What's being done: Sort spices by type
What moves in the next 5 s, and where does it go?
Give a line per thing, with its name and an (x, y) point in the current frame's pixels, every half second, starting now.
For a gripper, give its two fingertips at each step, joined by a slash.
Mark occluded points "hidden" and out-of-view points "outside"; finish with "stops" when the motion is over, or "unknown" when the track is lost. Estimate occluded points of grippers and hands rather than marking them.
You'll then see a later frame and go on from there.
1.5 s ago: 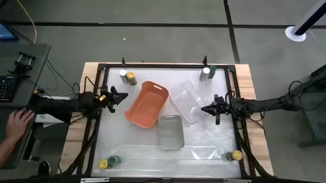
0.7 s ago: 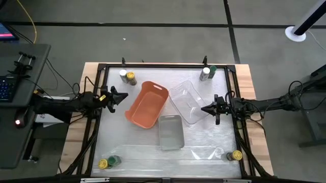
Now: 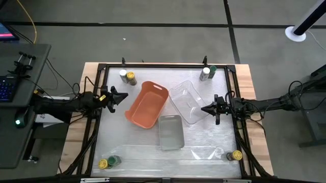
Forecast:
white-capped spice jar: (205, 74) (205, 74) (205, 74) (205, 74) (205, 74) (205, 74) (205, 74) (205, 74) (204, 75) (202, 78) (200, 80)
robot's right gripper: (201, 109)/(201, 109) (201, 109)/(201, 109) (201, 109)/(201, 109) (201, 109)/(201, 109) (203, 101)/(203, 101) (218, 65)/(218, 65) (210, 62)/(210, 62) (207, 66)/(207, 66) (207, 69)/(207, 69) (206, 70)/(206, 70) (202, 78)/(202, 78)

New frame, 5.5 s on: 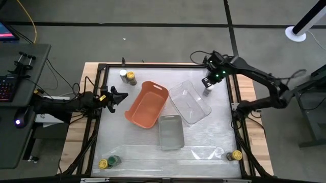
white-capped spice jar: (208, 89) (208, 90) (207, 90) (207, 90) (207, 90) (210, 86) (191, 98) (186, 94) (186, 90) stops
robot's right gripper: (209, 82)/(209, 82) (209, 83)/(211, 81) (207, 90)/(213, 81) (207, 92)/(212, 82) (209, 91)/(213, 85) (212, 89)/(215, 85) (194, 101)/(196, 96) (190, 97)/(188, 92) (190, 92)/(188, 87) (192, 92)/(187, 83) (187, 87)/(185, 77)

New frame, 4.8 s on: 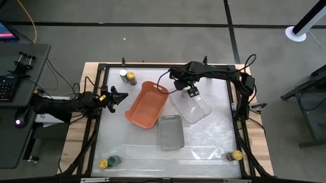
white-capped spice jar: (124, 76) (124, 76) (124, 76) (124, 76) (124, 76) (124, 76) (124, 76) (125, 81) (126, 87) (127, 93) (127, 94)
robot's left gripper: (128, 95)/(128, 95) (128, 95)/(128, 95) (128, 94)/(128, 94) (124, 76)/(124, 76) (120, 77)/(120, 77) (123, 70)/(123, 70) (122, 72)/(122, 72) (123, 72)/(123, 72) (120, 79)/(120, 79) (125, 91)/(125, 91) (128, 88)/(128, 88)
robot's right gripper: (190, 89)/(186, 80) (175, 85)/(175, 75) (168, 88)/(168, 80) (173, 80)/(173, 79) (184, 74)/(184, 74) (208, 68)/(208, 68) (211, 72)/(211, 72) stops

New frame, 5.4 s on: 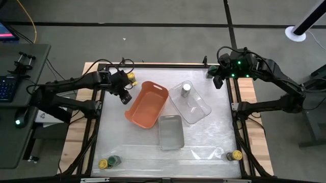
white-capped spice jar: (127, 94) (127, 94) (127, 94) (127, 94) (136, 81) (160, 82) (169, 87) (170, 88) (172, 89) (175, 89) (188, 83)
robot's left gripper: (126, 91)/(128, 95) (120, 88)/(126, 95) (121, 90)/(127, 98) (122, 93)/(124, 97) (128, 77)/(131, 81) (158, 77)/(159, 83) (165, 84)/(165, 90) (165, 84)/(165, 90) (167, 84)/(167, 89) (163, 82)/(163, 93) (174, 66)/(175, 77)
robot's right gripper: (208, 72)/(208, 72) (207, 74)/(207, 74) (206, 74)/(206, 74) (206, 74)/(206, 74) (204, 72)/(204, 72) (192, 74)/(194, 70) (178, 92)/(180, 82) (172, 93)/(173, 83) (171, 94)/(172, 86) (177, 93)/(178, 87) (187, 89)/(189, 83)

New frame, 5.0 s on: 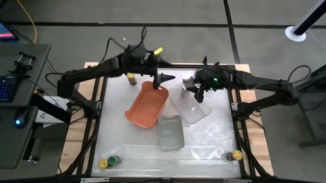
white-capped spice jar: (188, 83) (183, 85) (180, 84) (177, 83) (177, 82) (178, 77) (185, 89) (184, 91) (183, 93) stops
robot's left gripper: (174, 66)/(175, 77) (179, 69)/(180, 77) (180, 73)/(181, 82) (180, 74)/(181, 83) (180, 74)/(181, 79) (179, 66)/(181, 70) (184, 82)/(188, 86) (185, 87)/(188, 90) (186, 88)/(189, 92) stops
robot's right gripper: (187, 89)/(189, 83) (180, 90)/(181, 85) (177, 90)/(178, 84) (171, 91)/(173, 86) (172, 93)/(174, 87) (192, 90)/(195, 82) (202, 83)/(206, 77) (196, 84)/(201, 80) (188, 85)/(189, 85) (185, 90)/(185, 90) (184, 91)/(184, 91)

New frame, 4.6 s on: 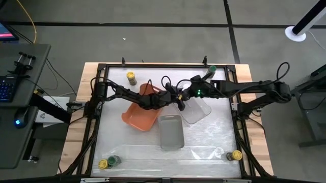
robot's left gripper: (185, 89)/(188, 93) (184, 89)/(188, 95) (184, 89)/(188, 95) (184, 89)/(188, 95) (181, 89)/(184, 96) (173, 85)/(176, 93) (156, 71)/(160, 80) (151, 70)/(154, 78) (147, 74)/(150, 81) (145, 73)/(149, 80) (144, 72)/(148, 79)
robot's right gripper: (185, 90)/(185, 90) (184, 92)/(184, 92) (184, 93)/(184, 93) (183, 94)/(183, 94) (183, 95)/(183, 95) (183, 95)/(183, 95) (183, 92)/(183, 92) (180, 89)/(180, 89) (185, 102)/(185, 102) (180, 99)/(180, 99) (177, 93)/(177, 93)

